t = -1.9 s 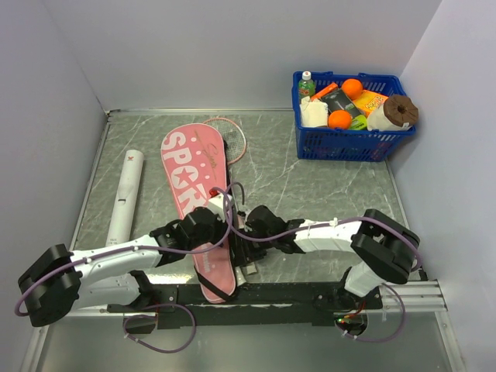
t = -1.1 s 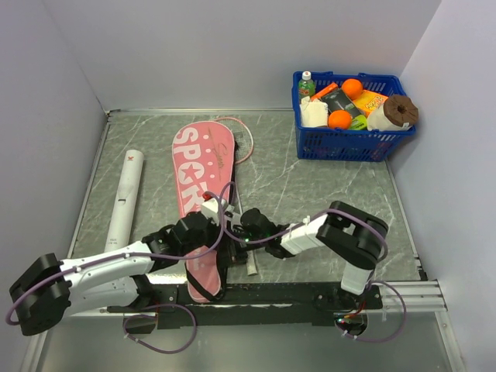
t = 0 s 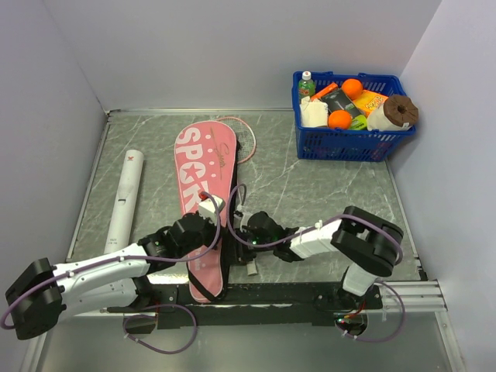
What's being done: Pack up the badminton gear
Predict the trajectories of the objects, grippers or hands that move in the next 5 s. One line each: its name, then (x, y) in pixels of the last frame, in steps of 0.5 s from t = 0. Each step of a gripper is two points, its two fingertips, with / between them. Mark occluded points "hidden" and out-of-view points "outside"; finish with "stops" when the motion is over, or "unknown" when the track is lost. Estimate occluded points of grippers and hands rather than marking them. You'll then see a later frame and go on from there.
pink racket bag: (206, 197) (205, 197) (203, 195) (202, 193) (201, 191) (201, 190) (201, 188) (203, 182) (204, 181) (205, 182) (207, 184)
badminton racket with white handle: (239, 188) (239, 188) (239, 188) (239, 188) (240, 188) (242, 188) (245, 188) (272, 217) (285, 239) (282, 247) (262, 240)
robot's left gripper: (226, 229)/(226, 229) (225, 230)/(225, 230) (220, 226)/(220, 226) (213, 223)/(213, 223) (211, 219)/(211, 219) (211, 218)/(211, 218) (211, 216)/(211, 216) (211, 209)/(211, 209) (215, 203)/(215, 203) (216, 203)/(216, 203) (223, 210)/(223, 210)
robot's right gripper: (220, 263)/(224, 262) (208, 269)/(212, 269) (219, 259)/(224, 257) (235, 207)/(246, 206) (238, 194)/(249, 192) (237, 191)/(242, 190) (245, 191)/(245, 191) (272, 218)/(272, 218) (288, 248)/(288, 248) (284, 252)/(284, 252) (257, 241)/(257, 241)

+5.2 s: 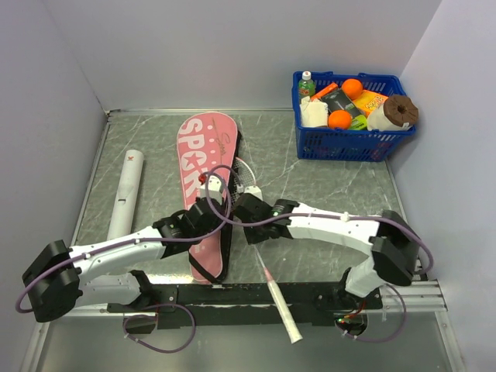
pink racket bag: (208, 185) (207, 187) (203, 189) (200, 192) (201, 193) (201, 194) (201, 194) (200, 195) (194, 196) (193, 197) (198, 198)
badminton racket with white handle: (255, 236) (234, 208) (220, 190) (216, 188) (216, 189) (216, 190) (216, 191) (211, 192) (205, 195) hidden (206, 198)
robot's left gripper: (224, 211)/(224, 211) (224, 214)/(224, 214) (225, 216)/(225, 216) (226, 216)/(226, 216) (226, 218)/(226, 218) (227, 219)/(227, 219) (226, 220)/(226, 220) (225, 221)/(225, 221) stops
robot's right gripper: (251, 237)/(251, 237) (237, 205)/(237, 205) (222, 189)/(222, 189) (233, 197)/(242, 196) (252, 220)/(260, 219) (252, 248)/(259, 247) (246, 261)/(253, 259) (242, 262)/(245, 261) (222, 265)/(227, 264) (217, 266)/(224, 264) (228, 253)/(235, 251)

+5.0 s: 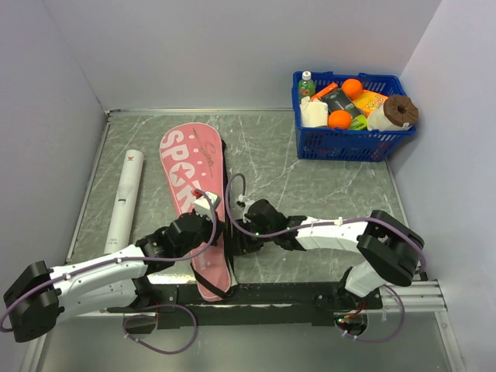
pink racket bag: (198, 198) (198, 198) (198, 198) (198, 198) (202, 197) (206, 196) (207, 197) (207, 197) (219, 192) (232, 189) (239, 195)
badminton racket with white handle: (206, 198) (206, 198) (206, 198) hidden hidden hidden hidden hidden hidden (229, 191) (236, 201)
robot's left gripper: (226, 224)/(226, 224) (226, 224)/(226, 224) (226, 225)/(226, 225) (226, 225)/(226, 225) (224, 227)/(224, 227) (224, 225)/(224, 225) (226, 226)/(226, 226) (228, 227)/(228, 227) (225, 227)/(225, 227) (207, 212)/(207, 212) (196, 211)/(196, 211)
robot's right gripper: (228, 253)/(235, 251) (235, 262)/(239, 261) (229, 265)/(231, 264) (226, 268)/(229, 267) (212, 270)/(215, 270) (233, 234)/(242, 234) (241, 187)/(251, 190) (224, 164)/(232, 168) (238, 169)/(238, 169) (259, 172)/(259, 172) (262, 197)/(262, 197)

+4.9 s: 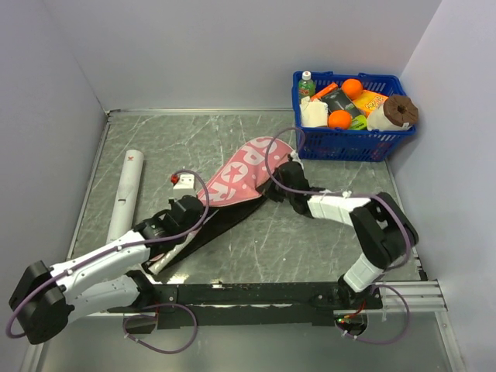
pink racket bag: (233, 193) (258, 202) (262, 203) (262, 203) (261, 203) (261, 203) (261, 203) (264, 202) (267, 200) (271, 199) (271, 201)
badminton racket with white handle: (229, 198) (259, 211) (265, 212) (266, 212) (266, 212) (266, 212) (265, 210) hidden hidden hidden hidden
badminton racket with white handle: (228, 197) (256, 205) (260, 206) (261, 206) (261, 206) (261, 206) (261, 206) hidden hidden hidden hidden
robot's left gripper: (194, 209)/(194, 209) (213, 217)/(213, 217) (220, 218)/(220, 218) (218, 219)/(228, 222) (181, 195)/(188, 194) (177, 205)/(181, 204) (183, 208)/(185, 207) (188, 208)/(190, 207) (193, 206)/(194, 205) (198, 207)/(199, 207) (192, 211)/(194, 210)
robot's right gripper: (258, 190)/(258, 190) (283, 210)/(283, 210) (285, 208)/(293, 212) (266, 239)/(275, 240) (245, 262)/(248, 261) (223, 267)/(223, 267) (210, 260)/(210, 260) (203, 243)/(203, 243) (204, 230)/(204, 230) (213, 220)/(213, 220) (228, 234)/(234, 232)

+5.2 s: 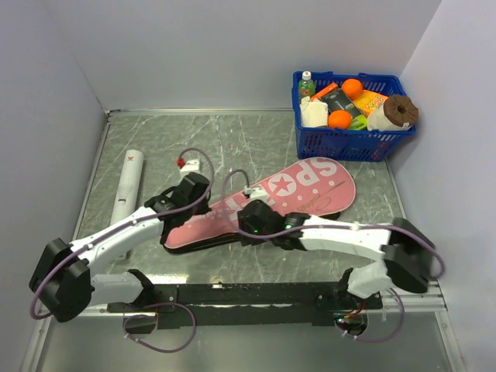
pink racket bag: (271, 202) (273, 202) (276, 199) (262, 201) stops
robot's left gripper: (204, 203)/(206, 202) (240, 212)/(241, 212) (240, 199)/(241, 199) (211, 199)/(213, 198) (209, 199)/(210, 199) (208, 199)/(210, 199) (208, 199)/(209, 199) (208, 199)/(209, 199) (207, 199)/(208, 199) (208, 199)/(209, 199) (200, 200)/(208, 198)
robot's right gripper: (240, 236)/(249, 234) (310, 214)/(323, 218) (329, 219)/(340, 225) (328, 218)/(339, 224) (321, 220)/(330, 224) (320, 223)/(329, 227) (323, 221)/(325, 221) (323, 220)/(323, 220) (281, 226)/(281, 226) (224, 237)/(224, 237) (234, 235)/(234, 235)

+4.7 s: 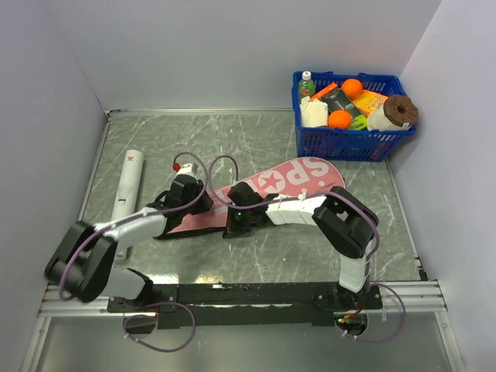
pink racket bag: (260, 198) (265, 200) (267, 201) (267, 201) (269, 201) (281, 202) (289, 206) (294, 208) (298, 211) stops
robot's left gripper: (208, 203)/(212, 202) (189, 207)/(200, 204) (167, 226)/(178, 219) (149, 230)/(159, 219) (151, 237)/(160, 227) (171, 233)/(174, 230) (182, 245)/(184, 243) (187, 248)/(189, 247) (189, 248)/(190, 247) (186, 228)/(194, 224) (192, 206)/(218, 201)
robot's right gripper: (225, 236)/(225, 236) (252, 233)/(252, 233) (257, 236)/(257, 236) (255, 238)/(255, 238) (255, 237)/(255, 237) (237, 244)/(237, 244) (203, 266)/(203, 266) (190, 275)/(190, 275) (189, 271)/(197, 266) (208, 253)/(225, 244) (269, 196)/(295, 192)

